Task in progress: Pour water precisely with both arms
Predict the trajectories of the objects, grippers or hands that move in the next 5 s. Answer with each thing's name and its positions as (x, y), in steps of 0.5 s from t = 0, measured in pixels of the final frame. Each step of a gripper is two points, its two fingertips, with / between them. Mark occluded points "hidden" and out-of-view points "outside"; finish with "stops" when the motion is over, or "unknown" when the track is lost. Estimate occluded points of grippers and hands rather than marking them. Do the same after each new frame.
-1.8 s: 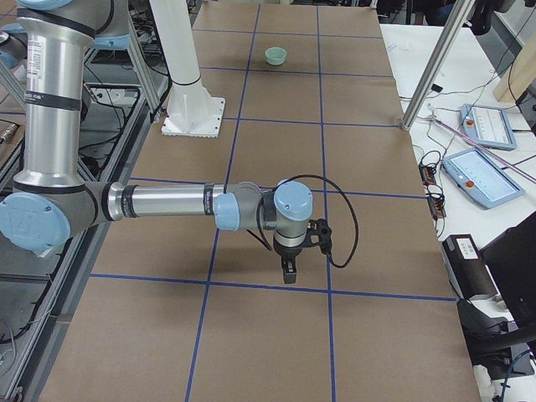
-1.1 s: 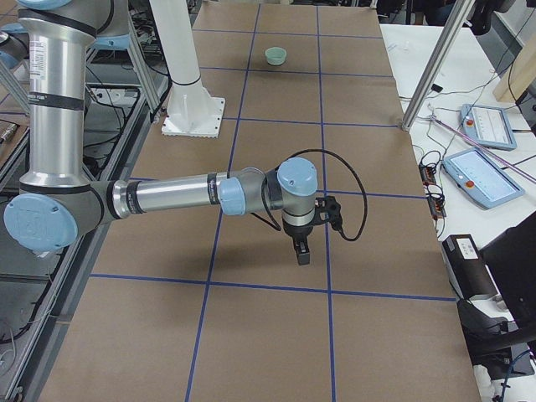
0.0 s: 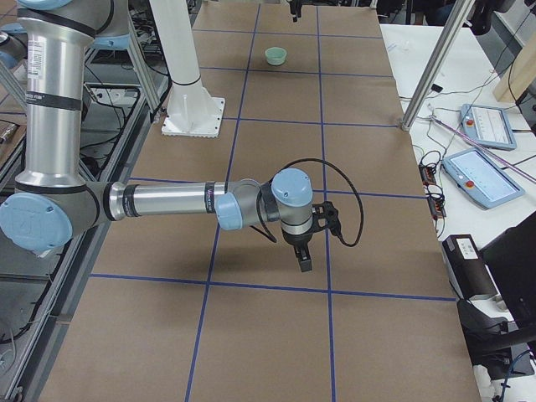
pale green bowl: (276, 56) (276, 56) (276, 56) (280, 62) (286, 70) (293, 79) (292, 93) (291, 107) (291, 116) hidden hidden
robot's left gripper: (300, 19)/(296, 23) (287, 42)/(283, 47) (281, 48)/(277, 53) (278, 53)/(278, 54) (280, 55)/(280, 55) (295, 70)/(295, 70) (298, 98)/(298, 98) (296, 106)/(295, 107) (299, 104)/(296, 108) (306, 77)/(302, 84) (315, 42)/(309, 49)
robot's right gripper: (297, 240)/(305, 267) (297, 239)/(305, 267) (296, 240)/(304, 267) (296, 240)/(304, 268) (296, 240)/(304, 268) (296, 241)/(304, 268) (296, 241)/(303, 268) (295, 241)/(303, 269) (296, 241)/(304, 268) (302, 232)/(307, 260) (307, 207)/(307, 235)

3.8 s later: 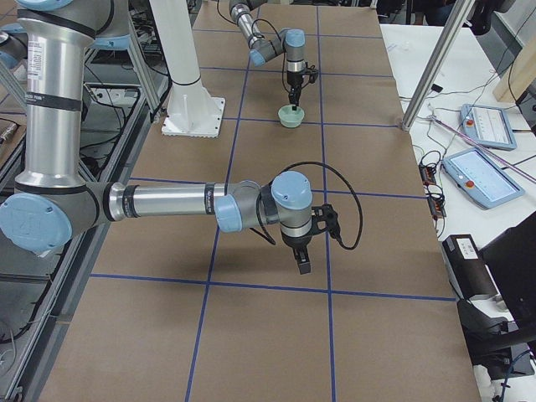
robot's left gripper: (297, 107)/(295, 110) (304, 88)/(300, 95) (311, 55)/(306, 61) (321, 17)/(314, 25) outside/(309, 2) outside/(305, 0) stops
robot's right gripper: (296, 241)/(304, 269) (300, 237)/(306, 264) (306, 217)/(308, 245) (305, 187)/(303, 213) (306, 166)/(303, 188) (302, 157)/(297, 176) (294, 164)/(287, 181) (289, 170)/(280, 185) (287, 176)/(278, 191) (288, 182)/(278, 197) (289, 187)/(280, 201)

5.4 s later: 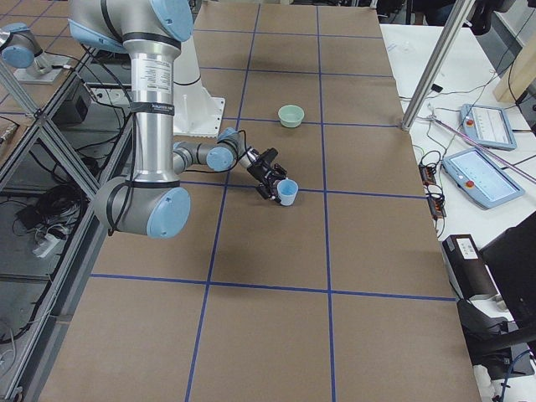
light blue cup: (287, 193) (289, 193) (292, 194) (295, 179) (299, 158) (304, 138) (291, 123) (282, 115) (281, 113) stops
robot's right gripper: (291, 188)/(281, 202) (293, 191)/(284, 205) (298, 194)/(290, 205) (307, 185)/(300, 196) (315, 158)/(310, 168) (305, 134)/(307, 143) (288, 121)/(296, 127) (278, 112)/(288, 118) stops

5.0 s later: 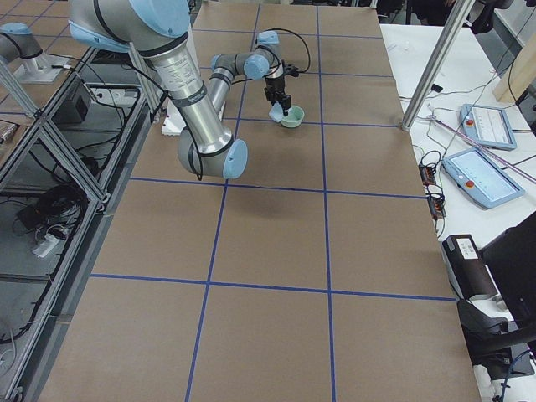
light blue cup: (277, 111) (278, 111) (279, 108) (281, 98) (282, 91) (282, 90) (286, 92) (292, 95) (298, 100) (306, 114) (310, 148)
robot's right gripper: (276, 111)/(286, 116) (279, 112)/(288, 116) (277, 108)/(287, 112) (276, 102)/(286, 104) (277, 95)/(287, 96) (277, 95)/(287, 95) (281, 92)/(291, 93) (291, 95)/(301, 98) (295, 98)/(303, 105) (304, 111)/(310, 121) (311, 142)/(313, 155)

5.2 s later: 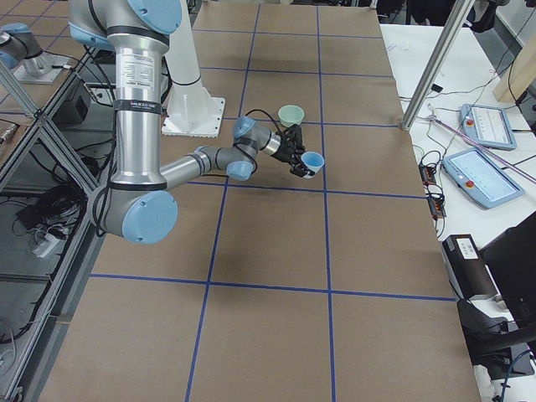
light blue cup: (312, 164) (310, 181) (308, 197) (307, 213) (307, 215) (307, 215) (307, 215) hidden hidden hidden (307, 215)
robot's left gripper: outside outside outside outside outside outside outside outside (326, 5)/(322, 10) (322, 29)/(319, 34) (311, 61)/(309, 67)
robot's right gripper: (313, 161)/(314, 174) (313, 195)/(314, 209) (311, 210)/(312, 224) (309, 204)/(311, 222) (313, 201)/(316, 219) (326, 208)/(331, 229) (341, 218)/(346, 240) (344, 233)/(353, 258) (337, 247)/(345, 276) (328, 271)/(337, 301) (315, 287)/(322, 318)

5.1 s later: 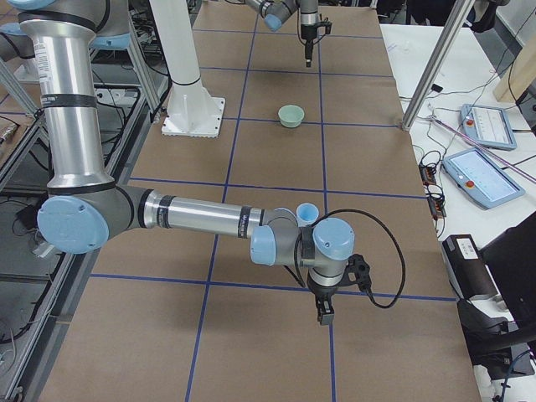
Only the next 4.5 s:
pale green bowl: (291, 116) (291, 117) (291, 118) (291, 118) (291, 106) (291, 91) (294, 68) (295, 60) (294, 57) (294, 54)
robot's left gripper: (308, 68)/(307, 74) (296, 92)/(296, 100) (292, 101)/(292, 109) (291, 109)/(291, 112) (293, 107)/(293, 107) (294, 82)/(294, 82) (299, 57)/(299, 57) (298, 43)/(298, 43) (299, 48)/(299, 48) (301, 47)/(299, 48)

